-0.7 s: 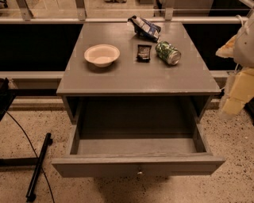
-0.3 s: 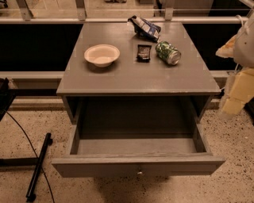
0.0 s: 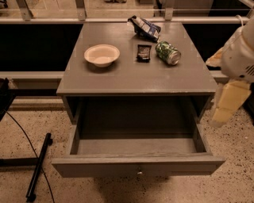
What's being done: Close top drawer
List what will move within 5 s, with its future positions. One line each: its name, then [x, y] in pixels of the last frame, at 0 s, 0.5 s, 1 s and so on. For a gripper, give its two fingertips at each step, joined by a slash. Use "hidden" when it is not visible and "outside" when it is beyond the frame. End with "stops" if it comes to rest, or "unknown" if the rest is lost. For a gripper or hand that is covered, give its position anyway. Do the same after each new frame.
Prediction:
gray wooden drawer with metal knob: [138, 137] [138, 137] [138, 137] [138, 137] [138, 137] [138, 137] [138, 137] [138, 136] [138, 129] [137, 121] [137, 114]
robot gripper with yellow fingers: [206, 63]/[215, 125] [188, 93]/[198, 144] [179, 125]/[186, 158] [174, 158]/[178, 170] [171, 173]/[173, 178] [168, 178]/[170, 182] [166, 180]/[167, 185] [161, 172]/[161, 176] [158, 161]/[157, 164] [156, 149]/[156, 153] [158, 142]/[157, 146]

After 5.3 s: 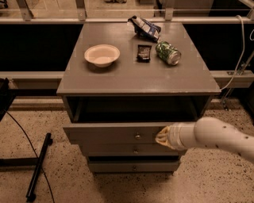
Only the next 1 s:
gray wooden drawer with metal knob: [137, 113] [136, 107] [136, 107]
robot gripper with yellow fingers: [156, 137]/[156, 140] [153, 132]/[153, 135] [149, 131]/[149, 135]

